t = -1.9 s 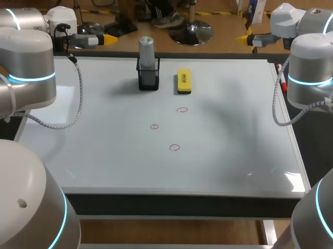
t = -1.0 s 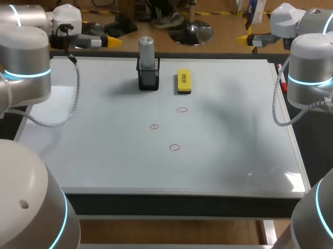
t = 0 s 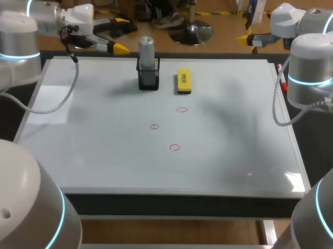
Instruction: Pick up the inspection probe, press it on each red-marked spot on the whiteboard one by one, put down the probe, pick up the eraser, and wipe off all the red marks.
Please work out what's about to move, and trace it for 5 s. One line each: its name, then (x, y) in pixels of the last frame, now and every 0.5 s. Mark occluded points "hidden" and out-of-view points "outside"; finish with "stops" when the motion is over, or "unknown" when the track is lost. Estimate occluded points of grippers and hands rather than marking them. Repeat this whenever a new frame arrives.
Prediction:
gray inspection probe: (148, 61) (148, 61) (148, 61) (148, 61) (148, 61) (148, 60) (149, 55) (148, 44) (143, 32) (128, 29) (106, 35)
robot's left gripper: (130, 35) (140, 44) (148, 49) (153, 50) (156, 50) (156, 49) (156, 46) (156, 33) (155, 19) (137, 14) (114, 21)

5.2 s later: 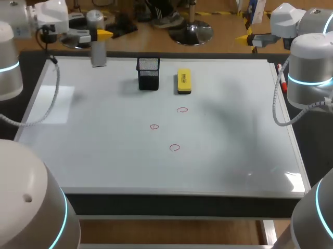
gray inspection probe: (97, 38) (83, 50) (82, 55) stops
robot's left gripper: (105, 25) (91, 37) (89, 44) stops
robot's right gripper: (252, 28) (252, 28) (252, 28) (252, 28) (241, 29) (222, 37) (211, 44) (210, 46) (208, 45) (198, 60) (190, 70)

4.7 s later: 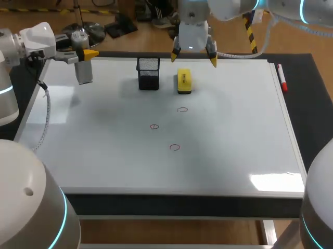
yellow whiteboard eraser: (184, 81) (184, 81) (184, 81) (184, 81) (187, 81) (204, 77) (223, 78) (245, 86) (258, 96) (262, 100) (262, 100)
robot's right gripper: (194, 64) (188, 73) (188, 79) (187, 81) (187, 80) (202, 76) (224, 76) (247, 84) (261, 97) (263, 99) (263, 99)

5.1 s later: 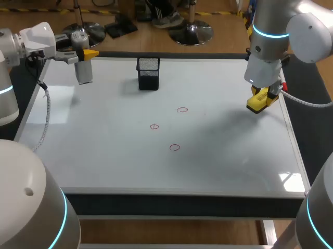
gray inspection probe: (82, 57) (82, 57) (102, 70) (121, 82) (136, 95) (145, 103) (150, 104) (151, 105) (152, 105) (152, 105) (151, 103)
robot's left gripper: (89, 44) (90, 44) (107, 54) (131, 72) (145, 84) (154, 92) (159, 93) (162, 93) (162, 94) (162, 94) (160, 92)

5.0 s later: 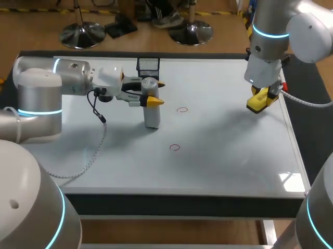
gray inspection probe: (151, 103) (136, 100) (112, 99) (88, 104) (73, 109) (70, 111) (67, 113) stops
yellow whiteboard eraser: (262, 100) (262, 100) (262, 100) (262, 100) (261, 100) (257, 102) (253, 103) (242, 106) (208, 115) (174, 123) (150, 122)
robot's left gripper: (160, 92) (146, 88) (120, 85) (94, 90) (77, 94) (70, 97) stops
robot's right gripper: (263, 99) (263, 99) (263, 99) (263, 99) (263, 99) (263, 99) (263, 99) (244, 105) (211, 114) (175, 121) (151, 121)

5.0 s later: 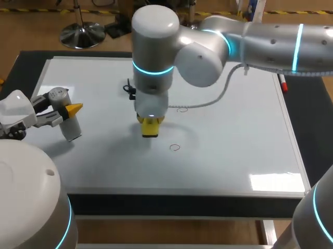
gray inspection probe: (65, 114) (65, 114) (65, 114) (65, 114) (65, 114) (65, 114) (65, 114) (65, 114) (65, 114) (68, 112) (75, 107)
yellow whiteboard eraser: (150, 122) (143, 124) (146, 127) (152, 127) (163, 123) (175, 113) (211, 102) (250, 102) (267, 110) (276, 114) (275, 114)
robot's right gripper: (151, 121) (143, 122) (145, 125) (153, 127) (164, 124) (175, 113) (212, 101) (250, 102) (273, 112) (277, 114) (276, 114)

